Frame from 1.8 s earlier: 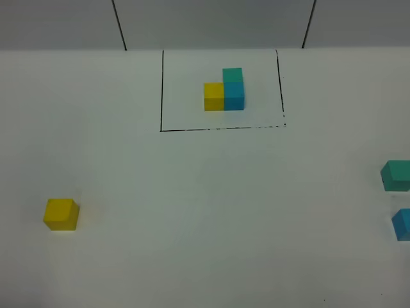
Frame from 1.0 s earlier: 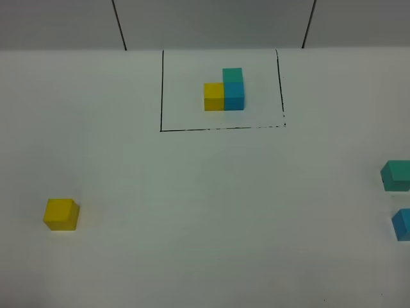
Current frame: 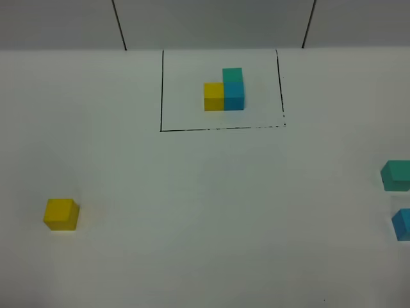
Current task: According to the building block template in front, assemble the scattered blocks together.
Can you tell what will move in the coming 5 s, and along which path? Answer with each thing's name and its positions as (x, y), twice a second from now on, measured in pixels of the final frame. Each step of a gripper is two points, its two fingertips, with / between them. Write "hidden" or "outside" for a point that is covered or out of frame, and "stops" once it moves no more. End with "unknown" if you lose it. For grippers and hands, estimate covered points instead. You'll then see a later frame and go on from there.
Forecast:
green cube: (397, 176) (397, 176) (397, 176) (397, 176) (397, 176) (379, 173) (355, 168) (326, 165) (279, 162) (257, 154) (255, 151)
right gripper: outside (404, 151)/(409, 144) (388, 164)/(409, 159) (377, 179)/(409, 175) (375, 184)/(409, 179) (363, 183)/(389, 173) (348, 180)/(362, 164) (327, 178)/(329, 156) (284, 173)/(281, 152) (260, 165)/(259, 144) (259, 163)/(257, 142)

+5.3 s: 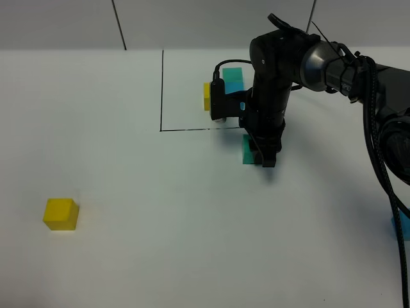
blue cube: (408, 225) (408, 225) (408, 225) (408, 225) (408, 225) (408, 225) (408, 225) (408, 225) (408, 225) (409, 225) (397, 225)
right gripper: (258, 161)/(256, 140) (259, 160)/(257, 139) (260, 161)/(259, 138) (297, 168)/(312, 145) (335, 176)/(365, 151) (367, 197)/(396, 178) (392, 225)/(409, 214) (390, 232)/(409, 223) (387, 235)/(409, 228) (396, 238)/(409, 235) (383, 240)/(405, 239)

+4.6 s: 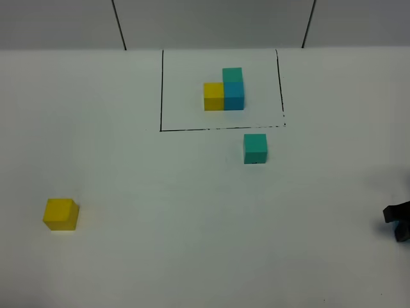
blue cube: (409, 225) (392, 225) hidden (270, 182) (266, 180) (261, 179) (259, 177) (259, 175) (259, 174) stops
right gripper: (399, 239)/(409, 237) (376, 240)/(403, 239) (341, 240)/(370, 243) (272, 205)/(301, 204) (253, 195)/(280, 193) (248, 194)/(274, 192) (247, 192)/(272, 190) (247, 190)/(273, 188) (246, 188)/(272, 187) (246, 187)/(271, 186) (245, 185)/(270, 184)

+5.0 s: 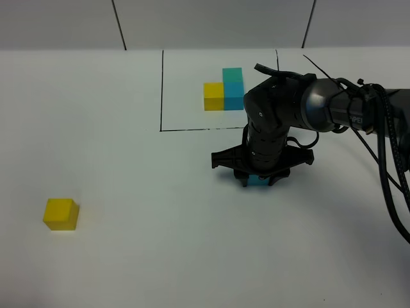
right gripper: (245, 185)/(270, 184) (245, 184)/(270, 183) (245, 183)/(270, 182) (245, 183)/(270, 182) (241, 183)/(273, 181) (238, 179)/(280, 175) (243, 162)/(299, 149) (306, 152)/(365, 147) (365, 156)/(397, 152) outside outside

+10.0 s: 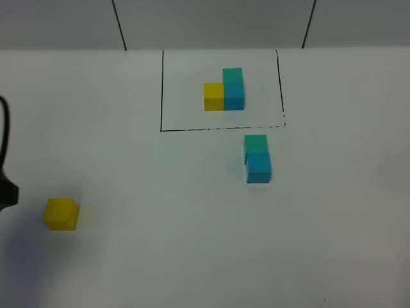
yellow cube: (61, 214) (61, 214) (61, 214) (61, 214) (61, 214) (61, 215) (61, 215) (79, 210) (140, 193) (201, 177) (222, 171)
left gripper: outside outside (11, 218)/(72, 213) (16, 221)/(76, 218) (23, 225)/(80, 221) (32, 228)/(79, 225) (43, 230)/(78, 228) (68, 227)/(92, 223) (132, 208)/(147, 196) (196, 188)/(202, 169) (218, 181)/(221, 160)

